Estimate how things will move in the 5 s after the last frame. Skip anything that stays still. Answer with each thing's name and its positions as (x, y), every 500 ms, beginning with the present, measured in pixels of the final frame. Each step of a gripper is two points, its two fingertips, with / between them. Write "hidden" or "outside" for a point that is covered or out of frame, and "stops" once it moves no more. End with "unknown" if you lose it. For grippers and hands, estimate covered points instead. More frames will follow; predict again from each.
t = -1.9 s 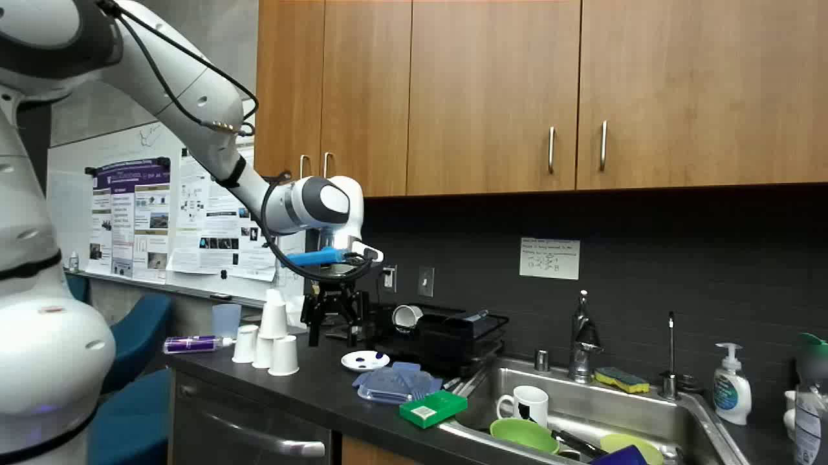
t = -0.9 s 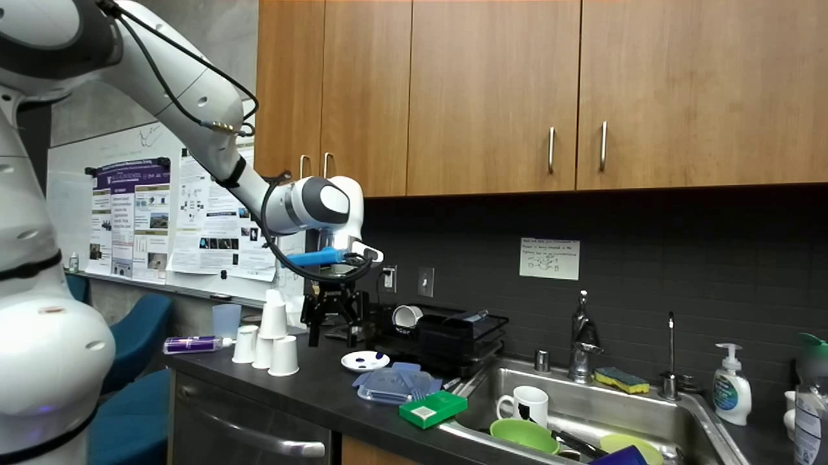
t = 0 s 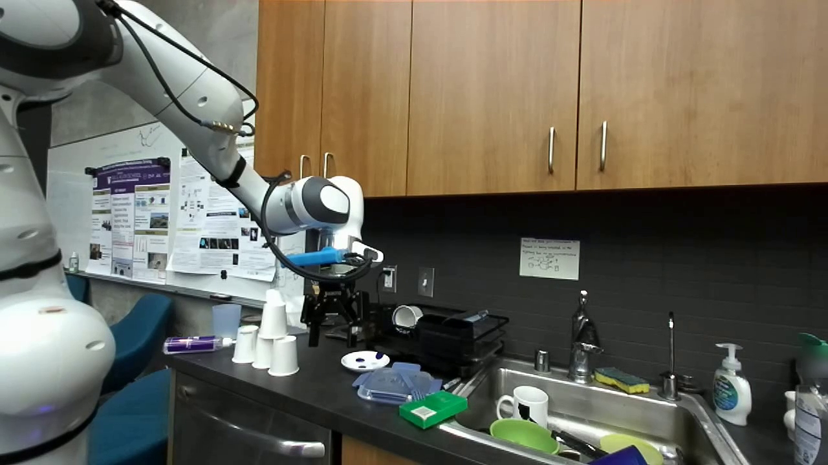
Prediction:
gripper: (351, 349)/(315, 348) (351, 349)/(315, 348) (351, 349)/(315, 348) (351, 349)/(315, 348) (351, 349)/(315, 348) (351, 349)/(315, 348) (351, 350)/(317, 347) (350, 350)/(317, 347) (346, 341)/(314, 337) (332, 324)/(303, 322) (314, 313)/(287, 317)

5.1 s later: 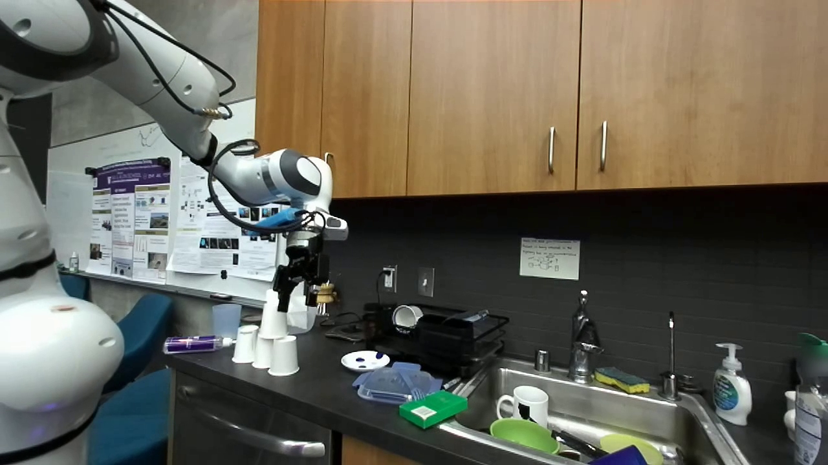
gripper: (310, 308)/(284, 313) (298, 293)/(276, 304) (282, 285)/(264, 301) (268, 273)/(253, 292) (253, 267)/(239, 288) (278, 260)/(265, 277) (297, 258)/(283, 270) (303, 260)/(279, 273) (300, 267)/(270, 279) (289, 273)/(253, 281) (276, 271)/(238, 277)

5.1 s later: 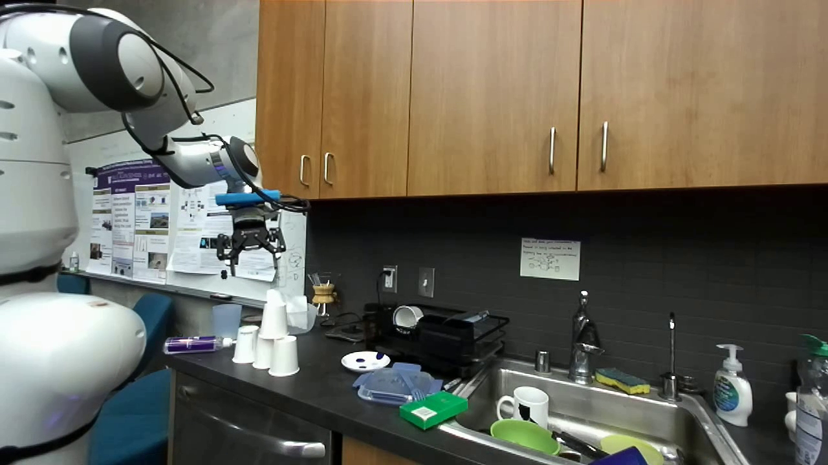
gripper: (275, 271)/(237, 277) (274, 272)/(236, 279) (284, 273)/(246, 282) (286, 274)/(248, 283) (286, 274)/(248, 283) (275, 285)/(238, 290) (248, 285)/(215, 289) (231, 285)/(205, 288) (224, 291)/(201, 291) stops

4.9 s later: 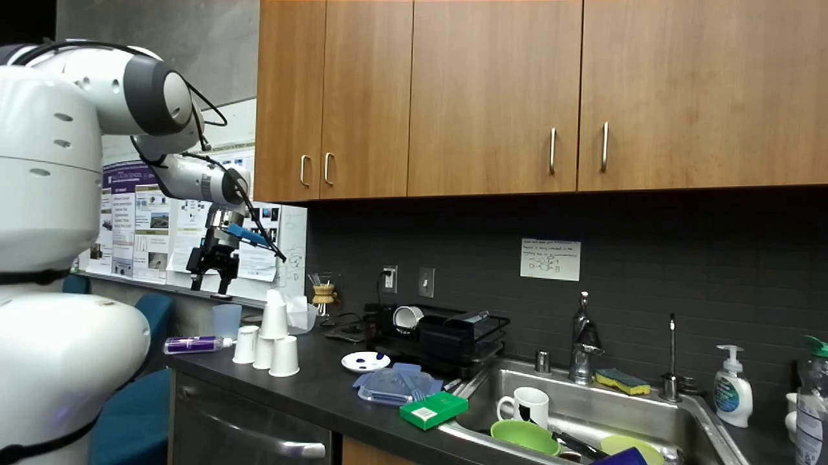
gripper: (221, 295)/(197, 292) (232, 286)/(210, 289) (233, 283)/(213, 289) (233, 285)/(212, 291) (233, 285)/(212, 291) (233, 286)/(212, 292) (232, 275)/(212, 281) (238, 259)/(219, 263) (247, 255)/(230, 259) (250, 267)/(234, 272) (253, 269)/(237, 274)

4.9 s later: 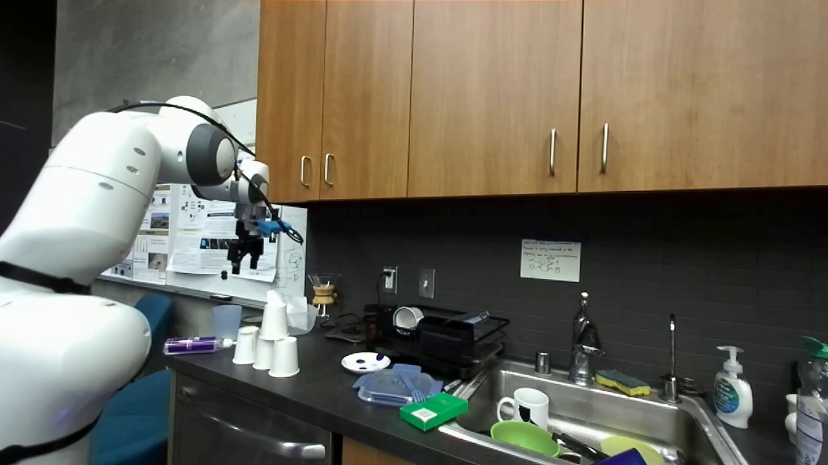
gripper: (253, 269)/(237, 274) (257, 273)/(241, 278) (261, 278)/(245, 283) (265, 283)/(249, 288) (267, 291)/(251, 295) (268, 299)/(254, 303) (271, 305)/(262, 306) (272, 303)/(263, 304) (270, 299)/(260, 300) (269, 303)/(259, 304) (269, 307)/(258, 309)

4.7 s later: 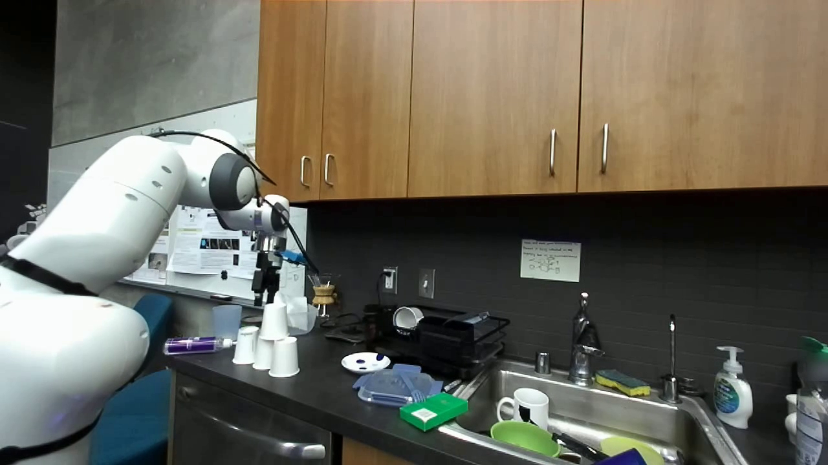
gripper: (270, 305)/(259, 306) (269, 308)/(257, 310) (267, 315)/(255, 318) (267, 322)/(254, 326) (267, 324)/(254, 327) (267, 324)/(254, 327) (261, 323)/(248, 326) (257, 319)/(244, 322) (259, 323)/(246, 326) stops

